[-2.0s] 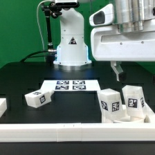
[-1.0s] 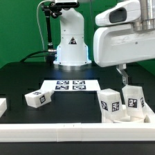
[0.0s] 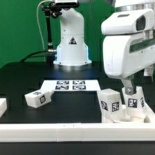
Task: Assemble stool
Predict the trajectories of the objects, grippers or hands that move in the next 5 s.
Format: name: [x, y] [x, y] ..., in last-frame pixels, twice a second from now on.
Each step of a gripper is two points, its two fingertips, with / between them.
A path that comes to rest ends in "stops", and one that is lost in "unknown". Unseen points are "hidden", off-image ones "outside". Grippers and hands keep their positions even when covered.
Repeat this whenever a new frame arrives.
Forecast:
white tagged stool leg: [135, 102] [134, 103] [132, 104] [134, 103] [136, 103] [138, 103] [139, 103] [141, 103] [143, 104] [145, 104] [145, 104]
white tagged stool leg: [110, 104] [110, 104] [108, 104] [108, 103] [108, 103] [109, 104] [109, 104] [110, 104] [112, 103] [114, 102] [116, 101]
round white stool seat: [124, 117] [124, 117] [123, 117] [124, 117] [124, 117] [124, 117] [124, 117] [124, 117] [124, 116] [124, 115] [123, 113]
gripper: [133, 94]/[146, 85] [131, 96]/[142, 89] [132, 94]/[140, 90] [130, 94]/[143, 91] [128, 93]/[144, 92] [130, 92]/[146, 93] [133, 91]/[147, 93] [136, 90]/[147, 94] [139, 90]/[146, 95] [143, 91]/[145, 95] [148, 90]/[146, 95]

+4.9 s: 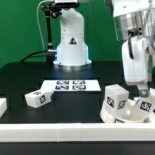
white tagged stool leg: [145, 104] [145, 104] [142, 103] [141, 104] stops
white tagged stool leg: [116, 101] [117, 99] [110, 103] [109, 103] [108, 103] stops
round white stool seat: [124, 114] [123, 112] [124, 115] [123, 117] stops
gripper: [147, 90]/[146, 95] [149, 90]/[147, 96] [143, 90]/[139, 94] [143, 90]/[139, 94] [129, 78]/[130, 87] [118, 76]/[119, 84] [109, 76]/[114, 84] [91, 76]/[98, 83] [69, 79]/[92, 83] [56, 81]/[84, 82] [9, 84]/[31, 85]

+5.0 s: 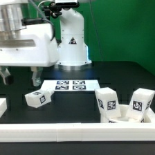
white tagged stool leg: [39, 98] [39, 98] [39, 98] [39, 98] [39, 98] [39, 98] [39, 98] [39, 98] [38, 97] [40, 93] [63, 84]
gripper: [9, 84]/[31, 85] [8, 85]/[28, 87] [7, 91]/[24, 94] [12, 88]/[27, 90] [18, 87]/[33, 90] [23, 91]/[38, 95] [23, 97]/[39, 101] [25, 98]/[41, 103] [30, 100]/[38, 102] [32, 95]/[41, 98] [62, 84]/[72, 88]

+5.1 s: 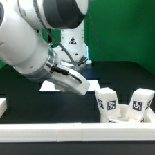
white tagged stool leg: [68, 82] [70, 79] [76, 71] [83, 73] [95, 75] [115, 75] [128, 75] [134, 83] [130, 85] [128, 85] [125, 86]
gripper: [60, 84]/[69, 88] [61, 76]/[71, 80] [67, 75]/[77, 79] [74, 73]/[85, 76] [92, 73]/[104, 75] [106, 76]/[118, 77] [122, 73]/[136, 73] [126, 82]/[141, 82] [125, 83]/[140, 83] [121, 83]/[136, 83] [119, 84]/[134, 84]

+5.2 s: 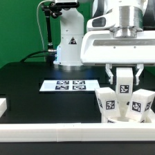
white tagged stool leg: [124, 86] [125, 90] [126, 91] [127, 92] [123, 92] stops
gripper: [117, 84]/[132, 84] [118, 86]/[133, 86] [119, 90]/[134, 90] [113, 90]/[136, 90] [113, 83]/[142, 83] [116, 79]/[145, 79] [106, 74]/[135, 74] [104, 75]/[133, 75] [106, 76]/[133, 76] [110, 80]/[136, 80] [109, 81]/[135, 80]

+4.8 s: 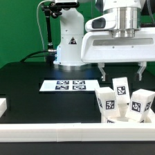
white tagged stool leg: [140, 106] [140, 106] [137, 105] [135, 105] [123, 104] [114, 103] [106, 102] [105, 102] [107, 101] [108, 101] [109, 101]
white tagged stool leg: [108, 103] [108, 103] [105, 102] [103, 101] [96, 98] [93, 95] [90, 93] [90, 92] [92, 92] [93, 92] [94, 92]
round white stool seat: [124, 117] [124, 117] [122, 117] [120, 116] [113, 115] [109, 114] [105, 113] [105, 113] [106, 112] [107, 112] [108, 112]
gripper: [109, 81]/[135, 80] [112, 83]/[137, 83] [118, 83]/[131, 83] [117, 83]/[131, 83] [117, 82]/[130, 84] [119, 82]/[129, 84] [116, 83]/[121, 85] [118, 83]/[120, 86] [121, 83]/[116, 86] [123, 83]/[116, 86] [126, 82]/[115, 86]

